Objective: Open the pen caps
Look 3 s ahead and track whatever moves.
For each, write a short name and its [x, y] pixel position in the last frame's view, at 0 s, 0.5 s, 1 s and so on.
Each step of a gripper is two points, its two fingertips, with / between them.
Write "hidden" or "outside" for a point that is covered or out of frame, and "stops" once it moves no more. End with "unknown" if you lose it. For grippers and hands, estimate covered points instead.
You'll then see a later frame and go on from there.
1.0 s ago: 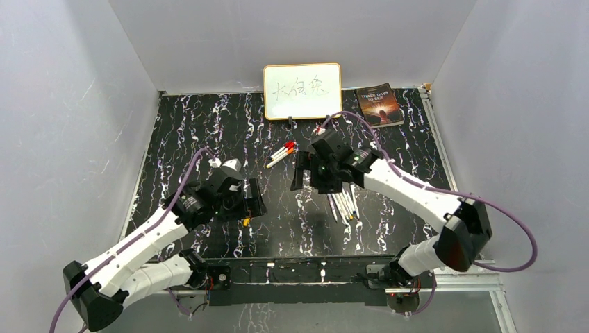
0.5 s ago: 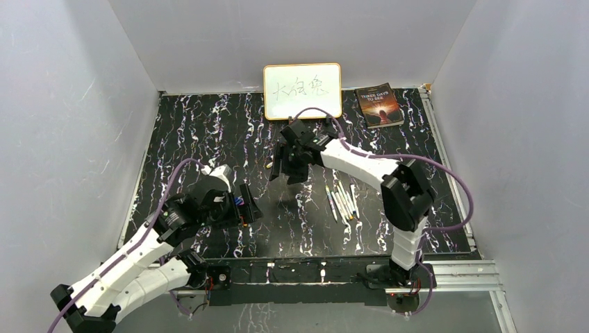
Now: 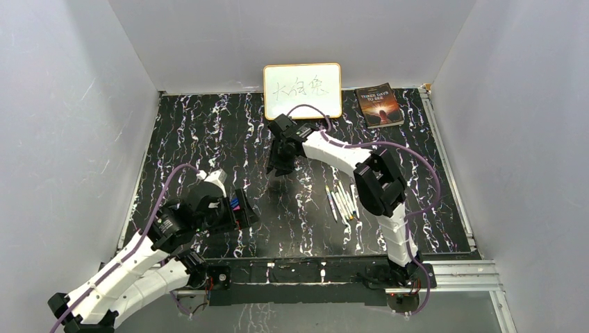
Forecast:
robot's left gripper: [234, 224]/[259, 218] [231, 228]/[255, 222] [224, 233]/[249, 227] [222, 234]/[247, 229] stops
robot's right gripper: [269, 172]/[276, 174] [270, 167]/[278, 170] [268, 166]/[274, 170] [270, 166]/[275, 170] [270, 165]/[276, 170] [279, 164]/[284, 169] [280, 162]/[286, 168]

